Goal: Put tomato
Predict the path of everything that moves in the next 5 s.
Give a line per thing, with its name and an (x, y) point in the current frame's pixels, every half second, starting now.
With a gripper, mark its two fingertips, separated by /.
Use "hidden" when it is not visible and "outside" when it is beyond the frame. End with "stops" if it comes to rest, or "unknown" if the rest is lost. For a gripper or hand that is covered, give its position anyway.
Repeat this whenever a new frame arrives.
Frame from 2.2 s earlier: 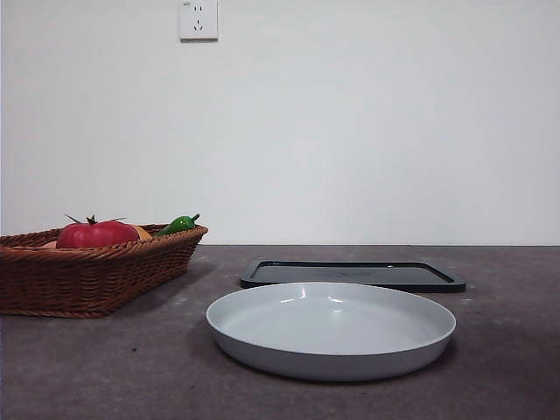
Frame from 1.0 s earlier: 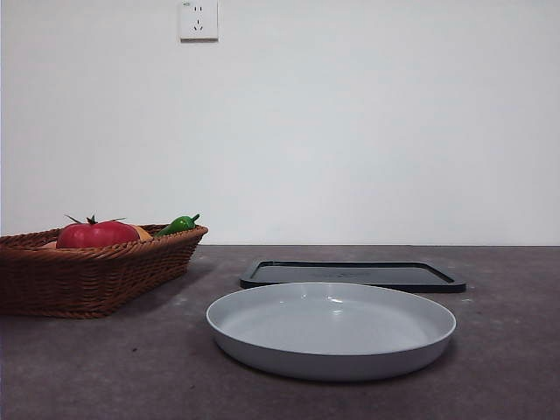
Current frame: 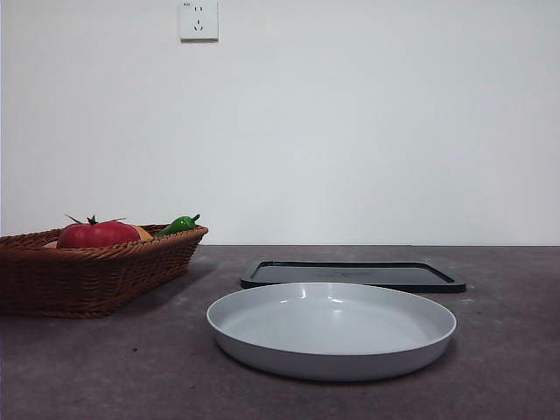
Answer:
red tomato: (98, 255) (98, 255) (98, 255) (98, 255) (98, 255) (98, 255) (98, 255) (98, 255) (120, 202) (147, 137) (239, 137)
left gripper: outside outside (54, 29)/(0, 52) (107, 114)/(45, 134) (133, 179)/(77, 189) (136, 222)/(83, 226) (136, 238)/(81, 239) (136, 243)/(83, 242) (157, 188)/(100, 189) (181, 119)/(120, 123) (272, 114)/(208, 125)
right gripper: outside (512, 0)/(537, 4) (512, 0)/(537, 4) (512, 0)/(537, 4) (519, 0)/(545, 8) (527, 0)/(551, 10) stops

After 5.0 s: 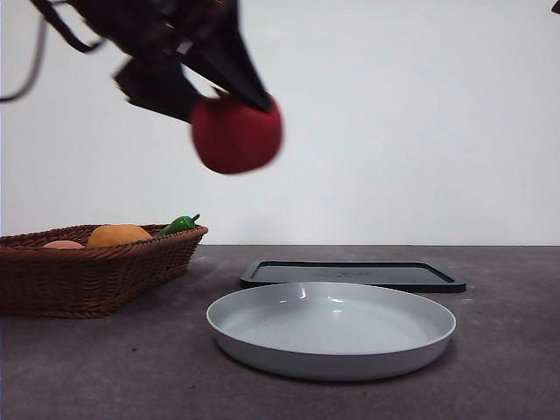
red tomato: (236, 133) (305, 224) (312, 288) (309, 286) (308, 286) (312, 287) (312, 287) (312, 287) (313, 287) (324, 254) (346, 182)
left gripper: (270, 110)/(205, 122) (342, 205)/(276, 205) (352, 272)/(288, 262) (348, 217)/(283, 225) (231, 90)/(169, 124) (69, 58)/(0, 86) (58, 32)/(0, 63) stops
right gripper: (529, 0)/(554, 10) (529, 0)/(554, 10) (529, 0)/(555, 10) (529, 0)/(555, 10) (523, 0)/(548, 11) (461, 8)/(499, 56) (354, 70)/(409, 125) (273, 199)/(338, 217) (264, 265)/(329, 260) (286, 259)/(343, 246) (317, 185)/(364, 182)

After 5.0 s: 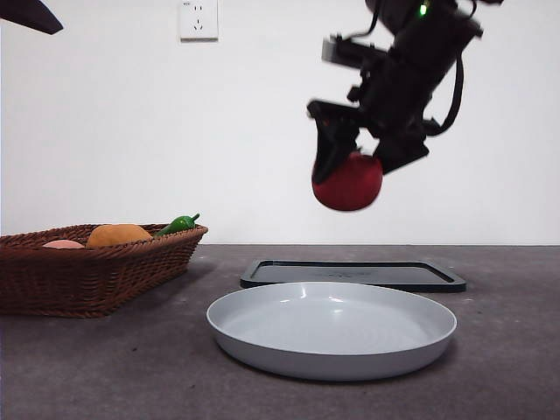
red tomato: (347, 180) (343, 229) (340, 249) stops
left gripper: (60, 31)/(0, 61) (60, 31)/(0, 61) (60, 31)/(0, 61) (60, 31)/(0, 61) (60, 31)/(0, 61) (60, 31)/(0, 61) (63, 17)/(0, 48) outside outside outside outside
right gripper: (317, 183)/(365, 179) (316, 231)/(360, 227) (313, 253)/(363, 250) (323, 181)/(382, 186) (399, 91)/(448, 103) (495, 17)/(527, 34) (523, 0)/(548, 8) outside outside outside outside

